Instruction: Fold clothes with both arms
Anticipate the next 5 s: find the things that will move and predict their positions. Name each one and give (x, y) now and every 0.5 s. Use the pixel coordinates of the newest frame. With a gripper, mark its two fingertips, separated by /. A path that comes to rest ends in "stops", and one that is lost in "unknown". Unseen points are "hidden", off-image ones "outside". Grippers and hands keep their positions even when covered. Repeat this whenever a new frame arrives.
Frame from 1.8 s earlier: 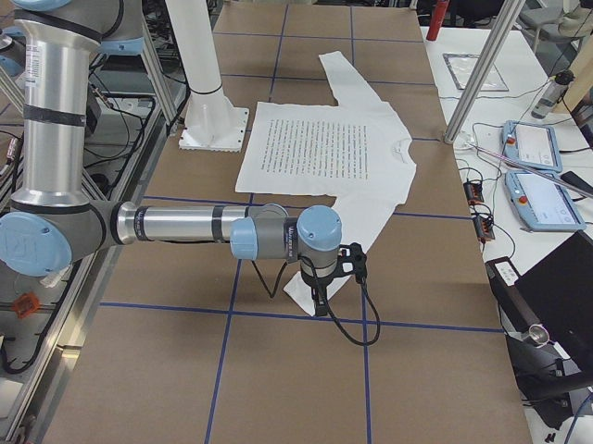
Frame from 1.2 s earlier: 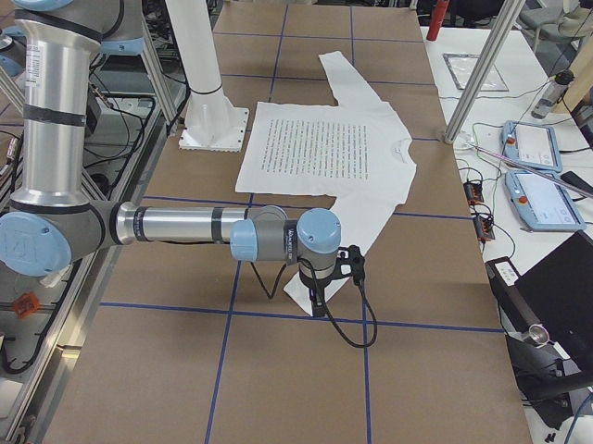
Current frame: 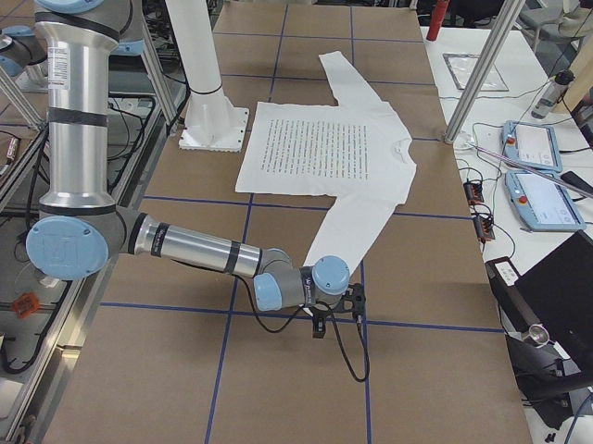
white long-sleeve printed shirt: (335, 166) (335, 166) (335, 166) (335, 166) (335, 166) (335, 166) (336, 164) (336, 161) (334, 155) (333, 150) (332, 146)
robot's right gripper: (318, 301)/(317, 329) (319, 295)/(319, 321) (318, 297)/(318, 320) (316, 298)/(317, 318) (315, 300)/(316, 317) (315, 308)/(315, 309) (323, 284)/(323, 285) (341, 238)/(341, 238) (368, 166)/(368, 167) (371, 111)/(371, 111) (357, 103)/(357, 103)

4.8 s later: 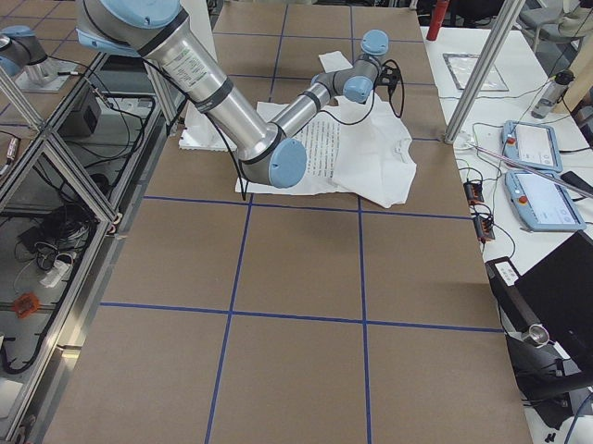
robot's left gripper: outside outside outside outside outside outside outside outside/(328, 0) (334, 17)/(333, 22) (336, 38)/(335, 44) (338, 46)/(338, 51)
robot's right gripper: (363, 101)/(363, 102) (350, 104)/(350, 105) (344, 100)/(344, 101) (339, 100)/(339, 101) (339, 98)/(339, 98) (344, 94)/(344, 94) (347, 89)/(346, 98) (356, 79)/(351, 98) (361, 107)/(353, 127) (359, 140)/(350, 161) (353, 153)/(345, 174)

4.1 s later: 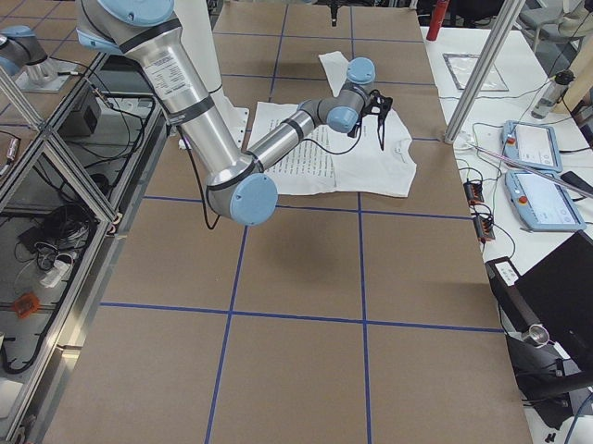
robot's left gripper: (334, 24)/(333, 28) (336, 41)/(336, 47) (338, 46)/(338, 51) (339, 47)/(339, 52) (341, 47)/(340, 52) (341, 46)/(341, 51) (340, 48)/(340, 53) (338, 51)/(337, 56) (337, 53)/(337, 55) (339, 53)/(339, 53) (344, 52)/(344, 52)
robot's right gripper: (362, 117)/(354, 137) (356, 145)/(348, 166) (352, 154)/(344, 176) (351, 161)/(343, 183) (350, 165)/(341, 187) (348, 166)/(339, 188) (348, 169)/(339, 191) (349, 169)/(339, 191) (349, 168)/(339, 191) (349, 168)/(340, 191) (350, 180)/(342, 203)

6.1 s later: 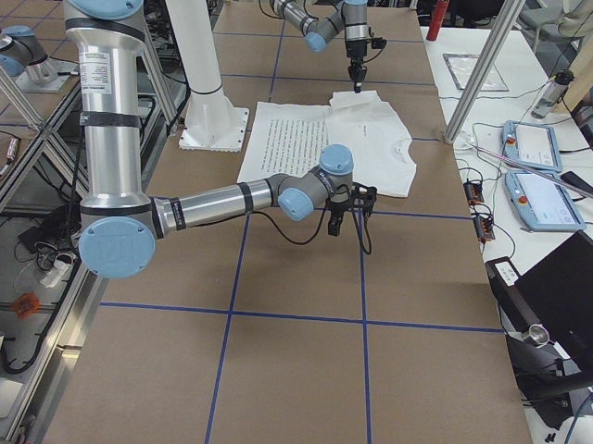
robot's left gripper: (356, 94)/(356, 94) (357, 123)/(357, 123) (346, 144)/(346, 144) (337, 154)/(337, 154) (334, 161)/(334, 161) (331, 164)/(331, 164) (329, 165)/(329, 165) (327, 156)/(330, 157) (326, 129)/(328, 131) (319, 101)/(319, 102) (318, 89)/(318, 91)
robot's right gripper: (343, 209)/(336, 233) (341, 211)/(334, 235) (341, 212)/(333, 236) (341, 211)/(334, 235) (342, 211)/(334, 235) (342, 208)/(335, 232) (342, 206)/(334, 231) (340, 202)/(332, 226) (334, 185)/(322, 207) (313, 170)/(299, 189) (286, 164)/(270, 180)

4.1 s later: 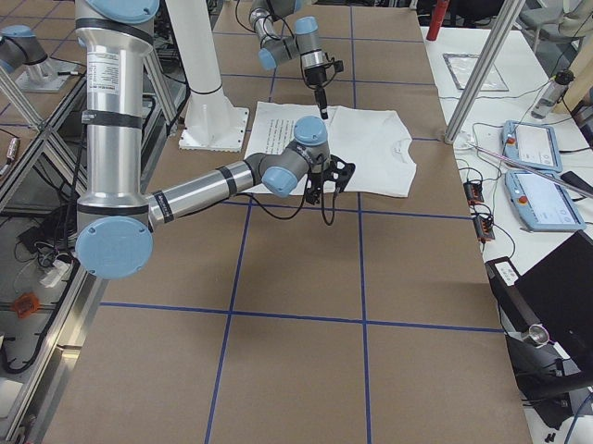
robot's left gripper: (324, 121)/(326, 122) (318, 96)/(318, 98) (319, 88)/(319, 90) (318, 88)/(319, 90) (318, 87)/(318, 89) (317, 87)/(318, 88) (317, 85)/(318, 87) (317, 84)/(318, 86) (313, 85)/(315, 86) (282, 94)/(286, 98) (262, 97)/(266, 104)
robot's right gripper: (331, 181)/(318, 203) (307, 167)/(292, 185) (279, 165)/(263, 180) (262, 170)/(245, 183) (255, 180)/(238, 191) (249, 183)/(234, 192) (244, 184)/(231, 192) (238, 186)/(237, 187) (238, 186)/(237, 186) stops

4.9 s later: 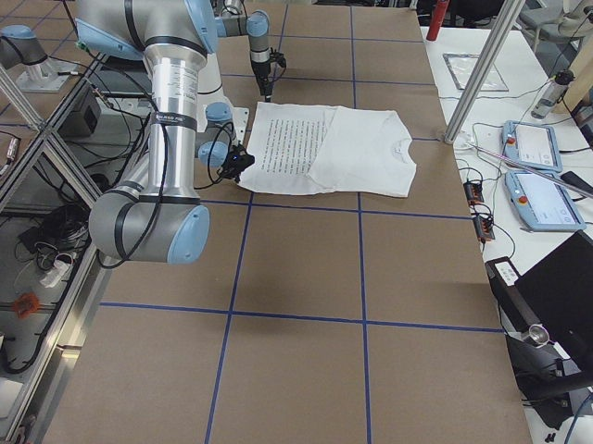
white long-sleeve printed shirt: (327, 151) (327, 151) (327, 151) (327, 151) (327, 150) (327, 150) (325, 148) (323, 145) (328, 144) (339, 146) (348, 148)
robot's left gripper: (263, 97)/(267, 103) (258, 99)/(263, 106) (256, 100)/(260, 106) (256, 101)/(259, 106) (256, 103)/(257, 105) (257, 103)/(257, 103) (256, 93)/(256, 93) (255, 85)/(255, 85) (262, 84)/(262, 84) (296, 78)/(296, 78) (336, 78)/(336, 78)
robot's right gripper: (238, 182)/(237, 182) (238, 181)/(238, 181) (239, 179)/(238, 180) (239, 179)/(239, 180) (239, 180)/(238, 181) (239, 180)/(238, 180) (237, 173)/(237, 174) (234, 165)/(234, 166) (242, 158)/(242, 158) (273, 156)/(273, 156) (325, 152)/(325, 152)

